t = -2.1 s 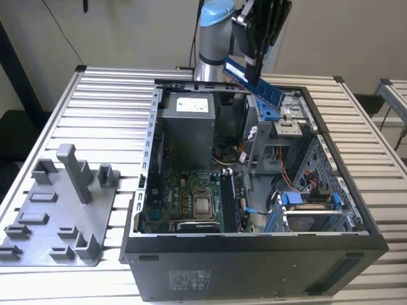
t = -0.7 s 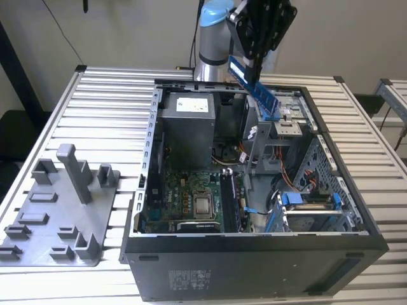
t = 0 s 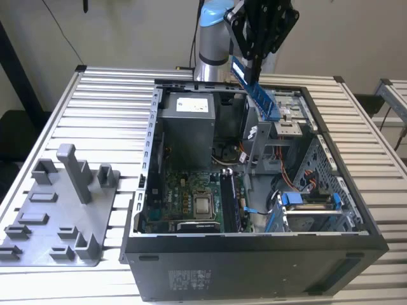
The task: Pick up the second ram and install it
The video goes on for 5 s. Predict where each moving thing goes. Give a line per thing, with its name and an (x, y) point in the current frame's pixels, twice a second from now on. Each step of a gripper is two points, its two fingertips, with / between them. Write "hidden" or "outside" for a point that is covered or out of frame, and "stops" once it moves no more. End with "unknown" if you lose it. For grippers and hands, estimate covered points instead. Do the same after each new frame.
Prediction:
blue RAM stick: (252, 87) (251, 88) (251, 89) (250, 89) (250, 90) (249, 91) (249, 91) (249, 93) (249, 97) (248, 101) (247, 104)
black two-finger gripper: (251, 84)/(253, 83) (250, 84)/(253, 83) (250, 85)/(253, 84) (249, 86)/(253, 85) (249, 86)/(253, 86) (249, 87)/(252, 87) (249, 87)/(252, 87) (248, 90)/(252, 90) (248, 93)/(252, 93) (247, 96)/(251, 96) (247, 99)/(251, 99)

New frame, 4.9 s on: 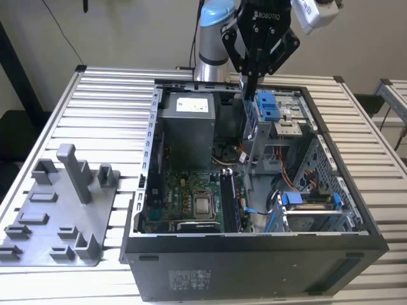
blue RAM stick: (247, 104) (247, 106) (247, 106) (247, 106) (247, 111) (246, 116) (245, 120) (245, 125) (245, 129) (244, 133) (243, 138)
black two-finger gripper: (247, 99)/(251, 99) (247, 100)/(251, 100) (247, 101)/(251, 101) (247, 101)/(251, 101) (246, 106)/(250, 106) (245, 111)/(249, 111) (245, 115)/(248, 115) (244, 120)/(248, 120) (243, 124)/(247, 124) (243, 129)/(247, 129) (242, 133)/(246, 133)

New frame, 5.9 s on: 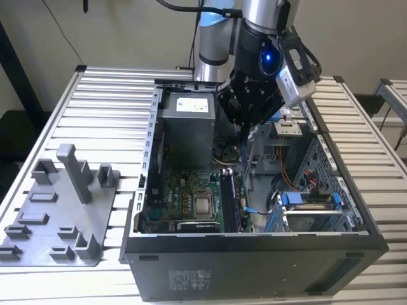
blue RAM stick: (242, 146) (242, 151) (241, 158) (240, 164) (239, 167) (238, 171) (237, 174) (236, 177) (235, 179) (235, 182) (234, 186)
black two-finger gripper: (241, 142)/(245, 142) (241, 147)/(244, 147) (239, 153)/(243, 153) (238, 159)/(242, 159) (237, 163)/(241, 163) (236, 166)/(240, 166) (235, 170)/(239, 170) (234, 172)/(238, 172) (234, 174)/(237, 174) (233, 178)/(236, 178) (232, 181)/(235, 181)

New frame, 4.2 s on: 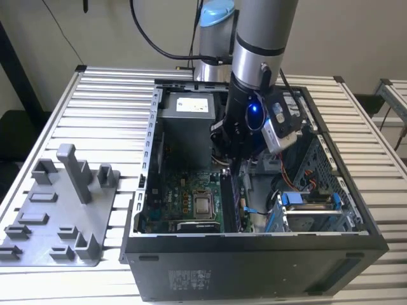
blue RAM stick: (235, 180) (234, 183) (233, 187) (233, 190) (232, 193) (231, 196) (230, 198) (229, 201) stops
black two-finger gripper: (233, 175)/(237, 175) (233, 179)/(236, 179) (231, 183)/(235, 183) (231, 186)/(234, 186) (230, 188)/(233, 188) (229, 191)/(232, 191) (228, 194)/(231, 194) (228, 196)/(231, 196) stops

